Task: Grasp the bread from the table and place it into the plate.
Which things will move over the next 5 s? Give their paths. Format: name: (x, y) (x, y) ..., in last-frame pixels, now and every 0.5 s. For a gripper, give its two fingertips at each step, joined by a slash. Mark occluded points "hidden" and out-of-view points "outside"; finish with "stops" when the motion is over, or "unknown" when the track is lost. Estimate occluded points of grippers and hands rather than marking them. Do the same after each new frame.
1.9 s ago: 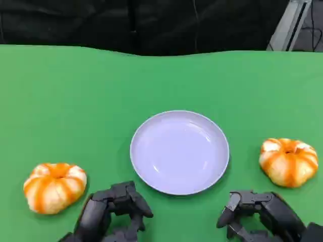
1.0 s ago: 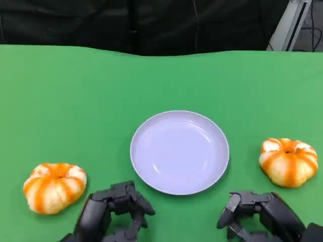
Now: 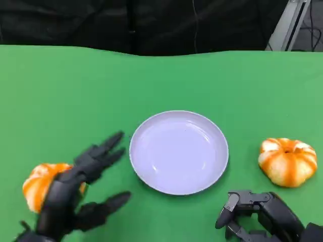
orange-striped round bread: (55, 188) (55, 188) (55, 188) (54, 187) (53, 185) (53, 185) (53, 185) (53, 185) (52, 183) (58, 180) (90, 167)
left gripper: (130, 194)/(123, 133) (92, 194)/(86, 130) (80, 209)/(72, 151) (76, 212)/(68, 159) (71, 209)/(64, 163) (68, 206)/(65, 164) (66, 204)/(65, 165) (65, 203)/(66, 166) (64, 202)/(61, 170) (70, 200)/(66, 169) (101, 190)/(96, 157)

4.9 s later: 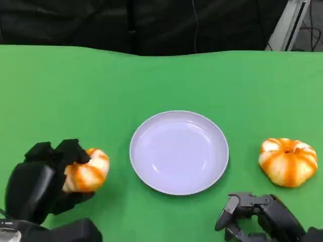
orange-striped round bread: (82, 170) (119, 154) (153, 142) (176, 144) (178, 148) (177, 153) (180, 161) (183, 169) stops
left gripper: (94, 193)/(89, 160) (128, 178)/(125, 144) (161, 166)/(159, 131) (182, 167)/(184, 131) (183, 167)/(187, 135) (180, 168)/(189, 139) (180, 162)/(190, 131) (177, 152)/(186, 116) (151, 159)/(165, 103) (118, 199)/(137, 125) (112, 227)/(128, 153)
right gripper: (228, 225)/(216, 229) (227, 226)/(214, 230) (225, 226)/(213, 230) (223, 227)/(211, 231) (222, 227)/(209, 232) stops

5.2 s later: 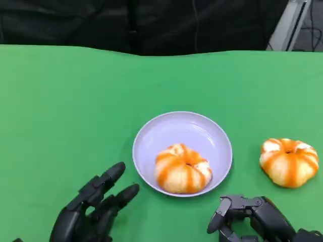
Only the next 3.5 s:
left gripper: (110, 239)/(124, 164) (136, 214)/(133, 174) (131, 216)/(142, 198) (128, 218)/(150, 218) (132, 217)/(150, 219) (134, 214)/(150, 218) stops

